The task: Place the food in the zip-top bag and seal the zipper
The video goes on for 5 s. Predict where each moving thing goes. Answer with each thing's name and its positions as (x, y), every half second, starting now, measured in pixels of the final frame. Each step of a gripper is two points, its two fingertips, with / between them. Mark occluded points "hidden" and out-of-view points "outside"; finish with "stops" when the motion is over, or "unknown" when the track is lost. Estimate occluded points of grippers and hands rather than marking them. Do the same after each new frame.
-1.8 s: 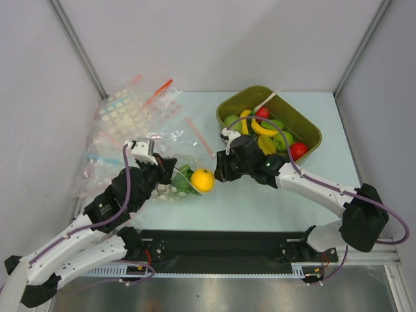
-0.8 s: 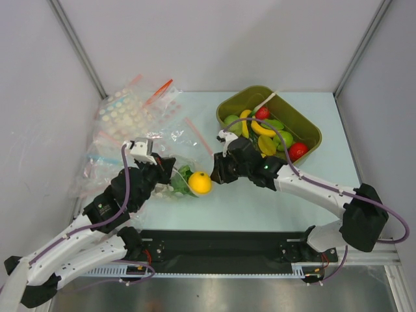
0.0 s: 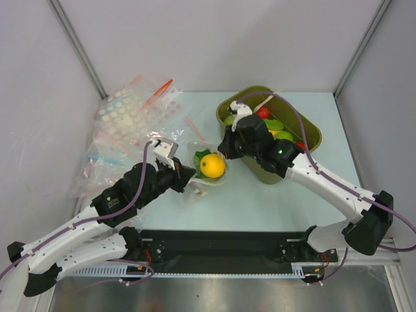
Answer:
clear zip-top bag with white zipper: (206, 170) (211, 177) (213, 183) (211, 185) (208, 187) (206, 188) (204, 188) (207, 193) (213, 189) (210, 181) (205, 178)
yellow-orange round fruit: (212, 166) (212, 169) (211, 172) (208, 175) (208, 179) (207, 180) (206, 182) (200, 187) (206, 190) (209, 184) (202, 181)
green leafy vegetable: (203, 163) (210, 170) (215, 177) (213, 179) (205, 178) (201, 177) (201, 177) (212, 188) (217, 182) (211, 172) (203, 167)
robot's left gripper: (195, 169)/(195, 169) (200, 170)/(213, 180) (191, 164)/(206, 171) (197, 167)/(197, 167) (190, 165)/(190, 165) (188, 164)/(188, 164) (191, 166)/(191, 166) (208, 171)/(208, 171) (208, 173)/(208, 173) (203, 169)/(203, 169) (190, 164)/(190, 164)
robot's right gripper: (219, 148)/(219, 148) (212, 148)/(212, 148) (214, 148)/(214, 148) (207, 155)/(216, 151) (211, 168)/(221, 163) (220, 170)/(229, 166) (220, 176)/(220, 176) (209, 174)/(209, 174) (212, 163)/(212, 163) (203, 158)/(212, 153) (209, 179)/(221, 166)

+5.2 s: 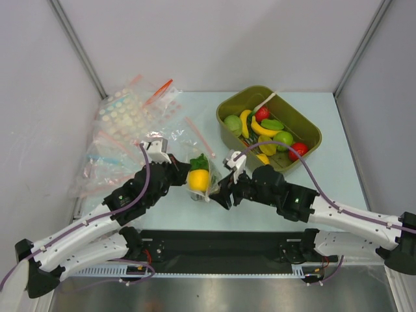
clear zip-top bag with white zipper: (203, 177) (201, 175) (200, 174) (203, 172) (203, 172) (202, 174) (203, 174) (205, 177) (209, 187) (209, 185) (219, 192)
yellow-orange round fruit: (198, 180) (198, 179) (199, 179) (203, 179) (202, 179) (198, 181) (199, 182) (203, 187) (212, 198) (211, 194) (216, 193)
green leafy vegetable: (200, 166) (200, 165) (200, 165) (204, 167) (204, 167) (202, 168) (203, 168) (204, 173) (206, 184) (211, 182) (216, 187)
robot's left gripper: (189, 164)/(189, 164) (188, 164)/(188, 164) (187, 164)/(187, 164) (187, 164)/(187, 164) (181, 163)/(181, 163) (180, 163)/(180, 163) (181, 163)/(181, 163) (179, 163)/(182, 163) (178, 159)/(197, 168) (198, 154)/(212, 171) (239, 177)/(242, 196)
robot's right gripper: (210, 195)/(218, 183) (204, 205)/(210, 195) (209, 197)/(209, 196) (222, 188)/(222, 188) (220, 201)/(229, 189) (206, 208)/(218, 192) (211, 193)/(212, 192) (224, 193)/(224, 193) (228, 196)/(228, 196) (234, 195)/(234, 195) (237, 193)/(237, 193)

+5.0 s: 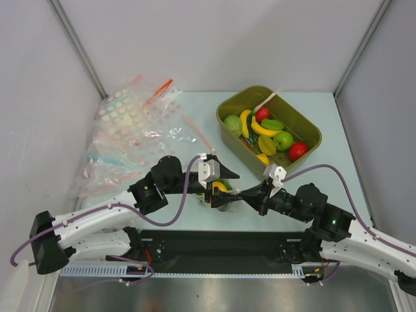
clear zip-top bag with white zipper: (219, 192) (219, 193) (218, 195) (217, 196) (217, 196) (222, 198) (236, 201) (257, 195) (273, 192) (268, 187) (250, 178)
yellow-orange round fruit: (216, 193) (218, 198) (219, 200) (219, 202) (218, 202) (224, 200) (239, 197) (263, 190) (282, 188) (278, 184) (258, 174)
green leafy vegetable: (216, 187) (212, 190) (209, 193) (208, 194) (208, 193) (215, 197) (231, 208) (249, 203) (264, 196) (258, 190) (239, 181)
robot's left gripper: (239, 177)/(242, 196) (239, 186)/(240, 195) (240, 193)/(240, 193) (239, 194)/(239, 194) (238, 194)/(238, 194) (239, 192)/(239, 192) (240, 188)/(240, 188) (239, 188)/(239, 188) (239, 186)/(239, 186) (233, 175)/(233, 175) (211, 162)/(211, 162)
robot's right gripper: (237, 193)/(237, 193) (237, 195)/(237, 195) (238, 196)/(238, 196) (234, 198)/(236, 194) (233, 198)/(236, 192) (238, 193)/(238, 193) (262, 178)/(262, 178) (295, 171)/(295, 171) (312, 180)/(312, 180) (309, 177)/(309, 177) (288, 166)/(288, 166)

